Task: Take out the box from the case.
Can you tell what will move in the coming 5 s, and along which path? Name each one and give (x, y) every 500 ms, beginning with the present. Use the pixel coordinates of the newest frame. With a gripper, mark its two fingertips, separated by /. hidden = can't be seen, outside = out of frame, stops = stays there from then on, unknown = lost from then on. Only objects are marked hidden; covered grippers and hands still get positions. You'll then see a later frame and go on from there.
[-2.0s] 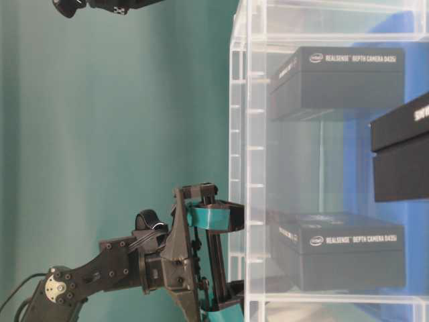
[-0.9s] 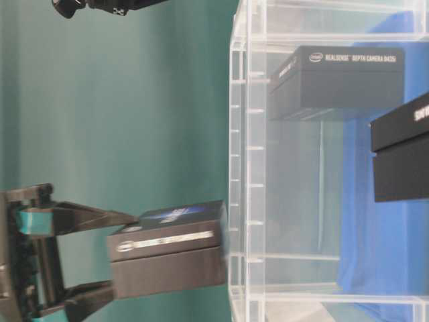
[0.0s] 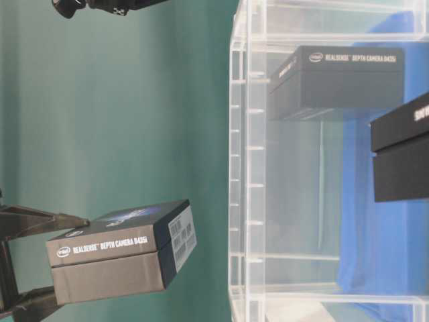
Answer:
black RealSense camera box: (122, 252) (122, 252) (122, 252) (122, 252) (122, 257) (120, 288) (118, 319) (155, 321) (307, 321) (404, 321) (428, 321)
robot's left gripper: (92, 275)/(82, 224) (92, 275)/(83, 224) (92, 275)/(83, 224) (92, 275)/(83, 224) (91, 275)/(82, 224) (77, 295)/(68, 233) outside/(21, 293) outside/(45, 316) outside/(231, 305) outside outside

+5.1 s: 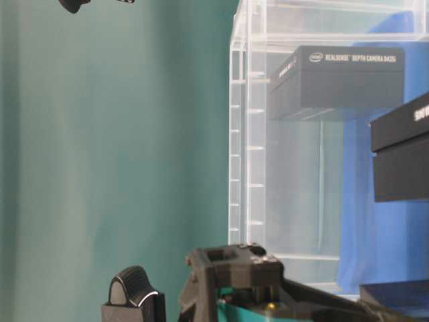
robot's left gripper: outside outside outside/(392, 309) outside outside/(98, 316) outside outside outside outside outside outside
robot's right gripper: outside outside outside outside outside outside outside outside outside outside (218, 21)/outside

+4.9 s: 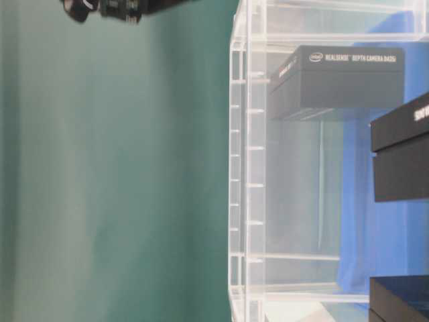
robot's right gripper: outside (216, 90)/(226, 17) (222, 124)/(232, 51) (222, 124)/(231, 51) (226, 124)/(235, 51) (226, 124)/(235, 51) (229, 125)/(237, 51) (252, 127)/(259, 55) (273, 122)/(281, 50) (289, 132)/(297, 61) (294, 131)/(301, 63)

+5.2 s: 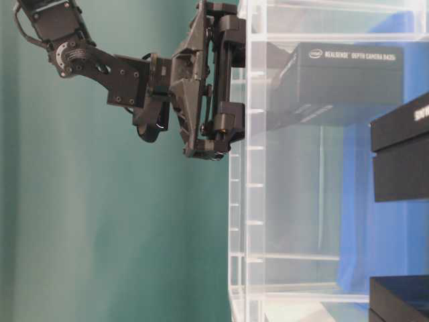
black RealSense camera box: (337, 84) (322, 83) (302, 83) (228, 75) (162, 57) (147, 53) (147, 52) (148, 52) (148, 53) (139, 47) (120, 15)
robot's right gripper: (295, 122)/(300, 69) (294, 121)/(299, 69) (259, 117)/(262, 64) (188, 108)/(193, 54) (119, 90)/(124, 36) (113, 89)/(118, 34) (112, 89)/(118, 34) (113, 89)/(118, 34) (112, 89)/(117, 34) (99, 89)/(106, 28) (71, 44)/outside

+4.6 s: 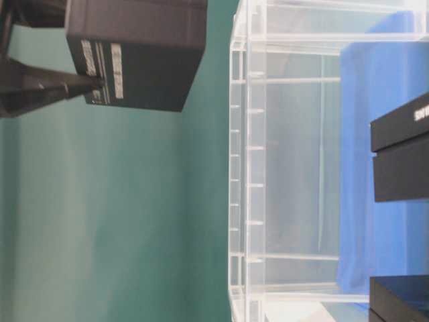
black RealSense camera box: (136, 46) (116, 7) (113, 0) (236, 0) (381, 0) (400, 0) (415, 0) (425, 3) (428, 4) stops
robot's right gripper: (95, 83)/(102, 19) (61, 31)/outside (55, 17)/outside (193, 14)/outside (358, 14)/outside (393, 17)/outside (397, 12)/outside (393, 33)/outside (274, 50)/outside (165, 49)/outside outside

